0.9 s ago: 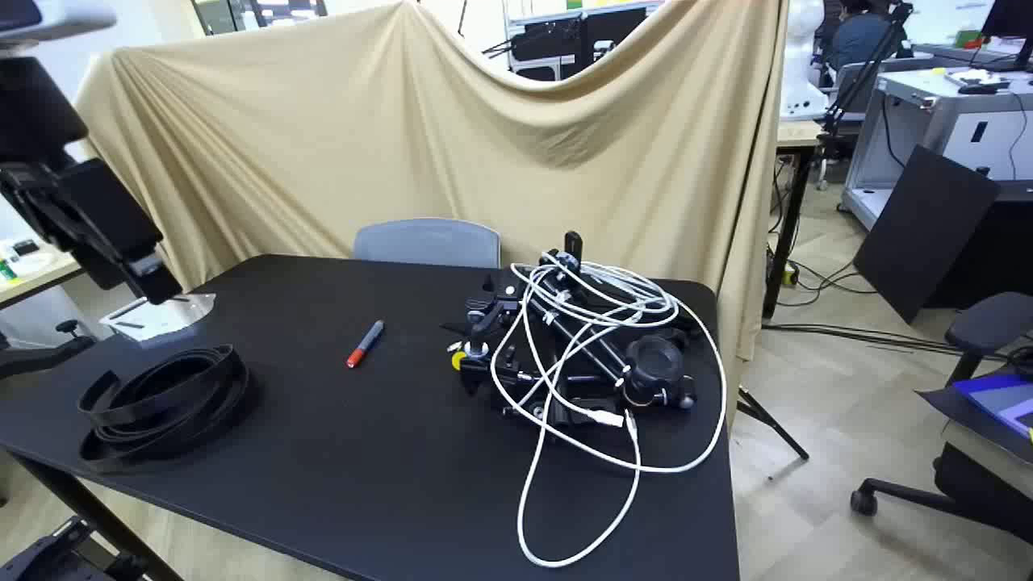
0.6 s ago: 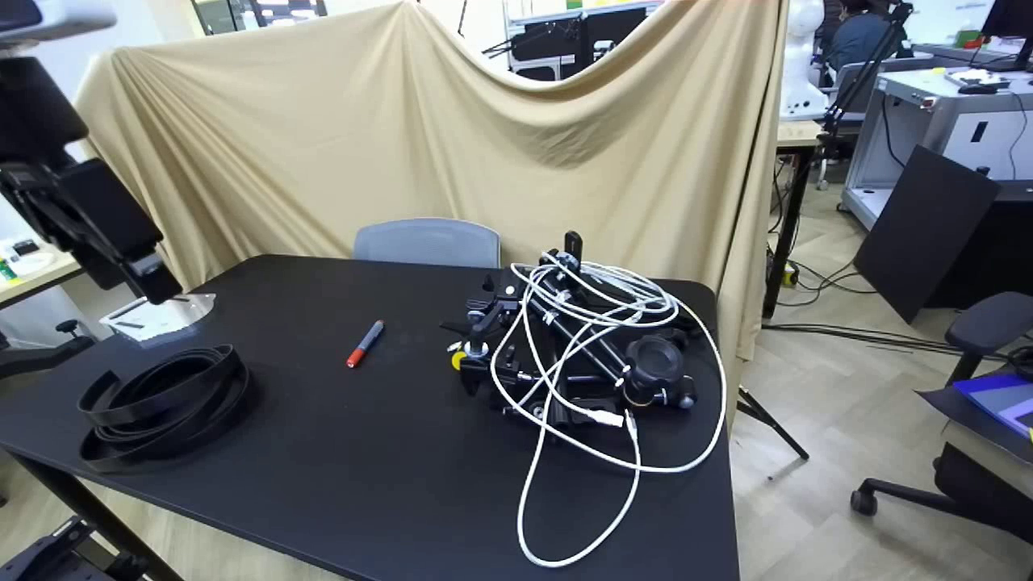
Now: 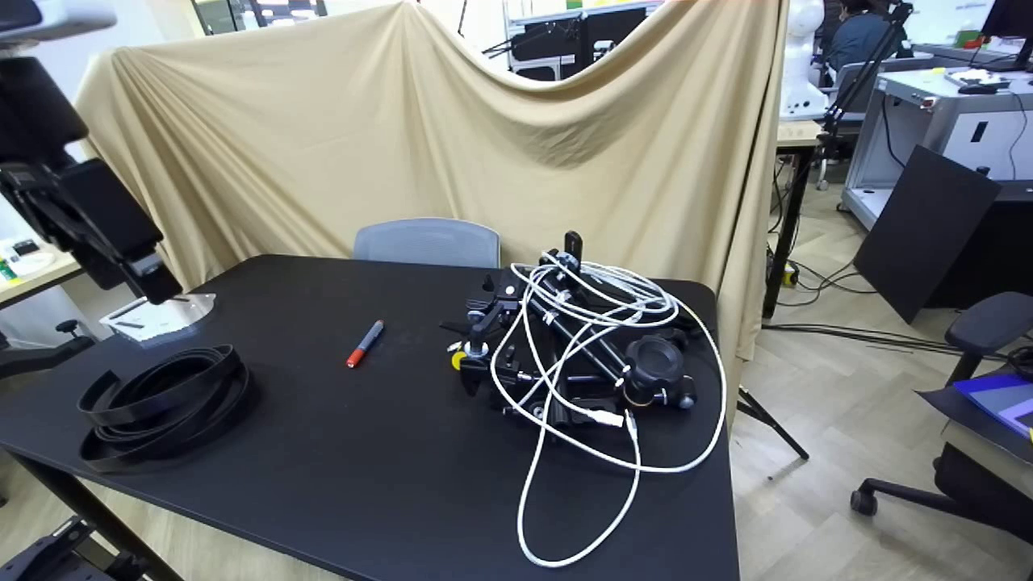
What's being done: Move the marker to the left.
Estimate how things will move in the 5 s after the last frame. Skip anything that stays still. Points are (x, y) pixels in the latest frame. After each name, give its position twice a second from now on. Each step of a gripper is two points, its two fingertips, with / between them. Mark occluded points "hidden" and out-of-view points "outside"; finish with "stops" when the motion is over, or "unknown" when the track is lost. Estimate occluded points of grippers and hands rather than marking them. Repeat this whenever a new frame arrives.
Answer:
gripper: (167, 294)/(121, 282) (237, 274)/(180, 270) (315, 270)/(260, 274) (349, 281)/(298, 283) (350, 283)/(301, 284) (353, 302)/(315, 295) (364, 324)/(327, 318) (372, 327)/(333, 324) (378, 334)/(339, 332) (377, 341)/(354, 340) (375, 342)/(366, 341)

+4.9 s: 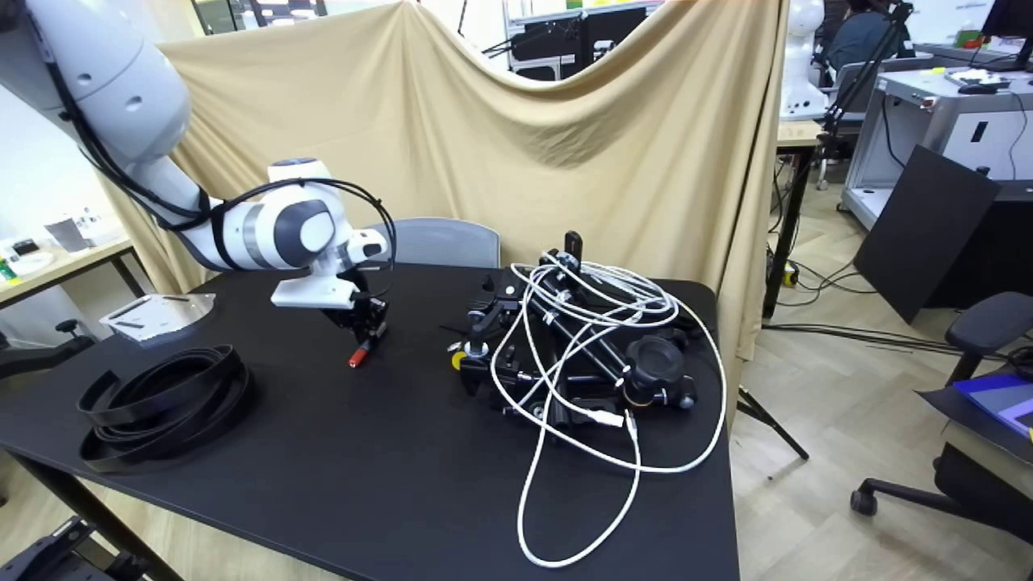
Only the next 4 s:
gray marker with red cap: (368, 344) (371, 341) (376, 332) (381, 335) (388, 367) (394, 388) (395, 395) stops
gripper: (374, 342)/(365, 341) (377, 341)/(368, 340) (383, 319)/(374, 319) (389, 333)/(380, 331) (397, 368)/(389, 366) (404, 385)/(396, 382) (401, 394)/(393, 390) (411, 398)/(388, 383) (419, 389)/(390, 364)

